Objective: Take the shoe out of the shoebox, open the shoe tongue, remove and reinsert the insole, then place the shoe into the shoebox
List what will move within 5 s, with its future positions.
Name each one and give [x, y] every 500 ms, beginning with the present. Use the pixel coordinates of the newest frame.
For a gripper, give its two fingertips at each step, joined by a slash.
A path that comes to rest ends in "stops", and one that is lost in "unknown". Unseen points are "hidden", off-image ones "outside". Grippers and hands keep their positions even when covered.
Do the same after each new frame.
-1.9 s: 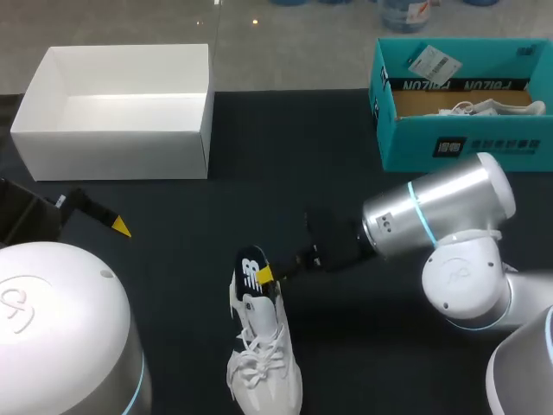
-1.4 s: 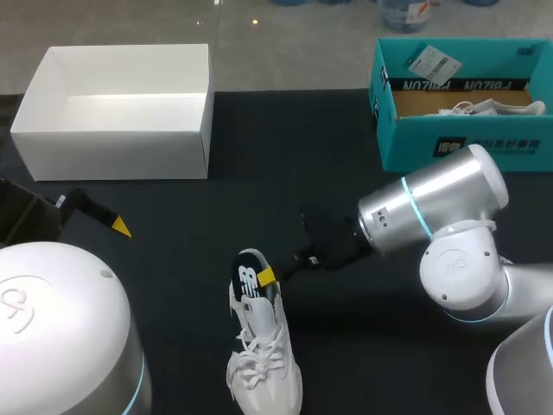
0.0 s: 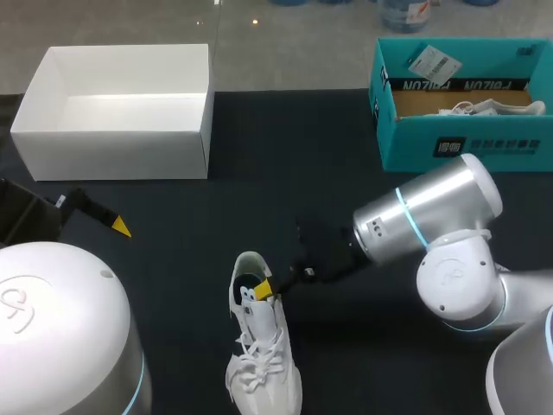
robot's right gripper: [257, 297]/[257, 297] [253, 296]/[260, 296] [251, 261]/[275, 258] [261, 256]/[296, 266] [258, 251]/[299, 261] [259, 258]/[274, 261] [263, 279]/[263, 279] [259, 289]/[259, 289] [253, 310]/[253, 310] [260, 298]/[260, 298] [259, 304]/[259, 304]

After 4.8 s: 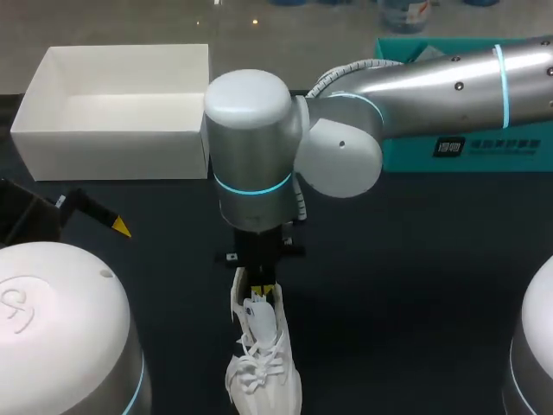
robot's right gripper: [261, 292]/[261, 292] [258, 313]/[258, 313] [260, 310]/[260, 310] [253, 317]/[253, 317] [239, 316]/[267, 315] [228, 316]/[275, 313] [223, 299]/[272, 293] [225, 292]/[274, 286] [259, 322]/[268, 322] [261, 297]/[261, 297] [253, 283]/[276, 270]

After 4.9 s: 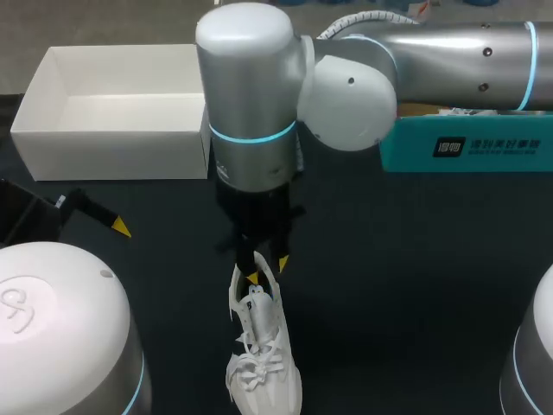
white sneaker: [264, 338] [264, 338] [264, 338] [264, 338] [264, 338] [264, 338] [264, 338] [264, 338] [272, 343] [283, 328] [330, 263]
robot's right gripper: [256, 282]/[273, 273] [244, 289]/[287, 263] [260, 288]/[283, 250] [279, 292]/[281, 249] [262, 281]/[263, 238] [253, 276]/[252, 237] [248, 283]/[247, 247] [252, 286]/[252, 254] [249, 277]/[249, 271] [261, 251]/[261, 248] [301, 177]/[301, 173]

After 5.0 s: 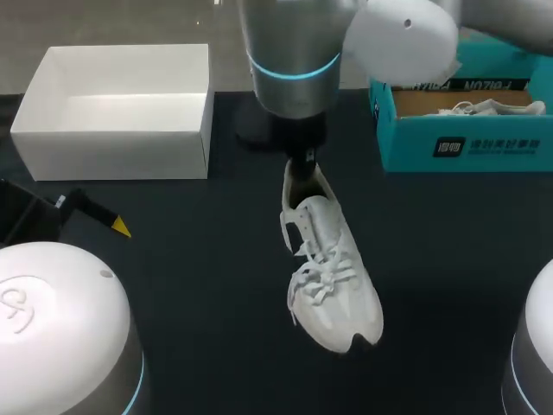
white sneaker: [330, 263] [335, 252] [335, 246] [395, 176] [478, 123] [504, 109] [516, 102] [537, 75] [537, 55] [533, 36] [530, 32]
robot's right gripper: [301, 177]/[301, 173] [310, 161]/[310, 156] [310, 161]/[310, 157] [377, 97]/[377, 93] [471, 54]/[471, 51] [509, 38]/[509, 35] [509, 39]/[509, 36] [531, 12]/[531, 9] [531, 2]/outside outside outside

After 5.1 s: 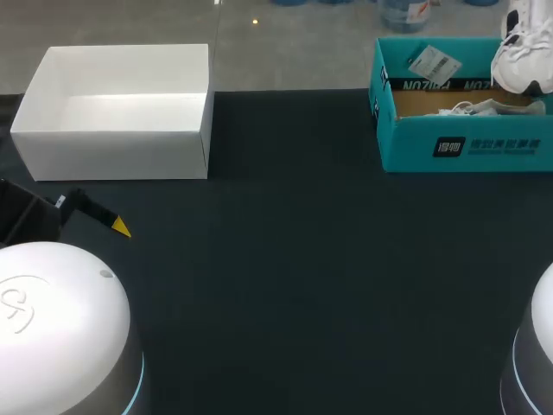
white sneaker: [530, 31] [504, 24] [484, 19] [478, 22] [477, 27] [475, 36] [474, 61] [475, 77] [472, 85] [467, 92] [465, 94]
robot's right gripper: outside outside outside outside [539, 3]/[543, 2] [541, 23]/[545, 23] [536, 50]/[540, 50] [539, 68]/[542, 68] [533, 76]/[537, 75] [525, 91]/[528, 91] [514, 87]/[535, 86]

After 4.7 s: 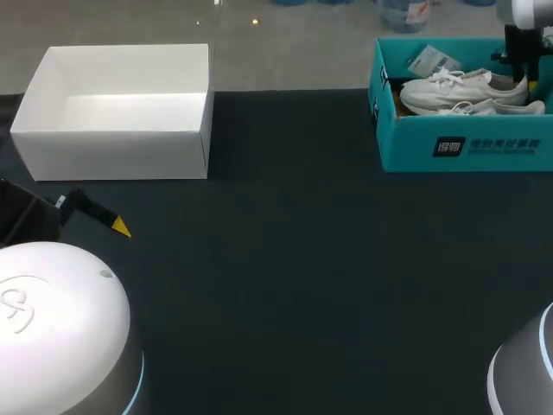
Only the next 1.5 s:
robot's right gripper: [524, 91]/[528, 91] [513, 73]/[544, 72] [494, 42]/[535, 44] [498, 42]/[539, 45]

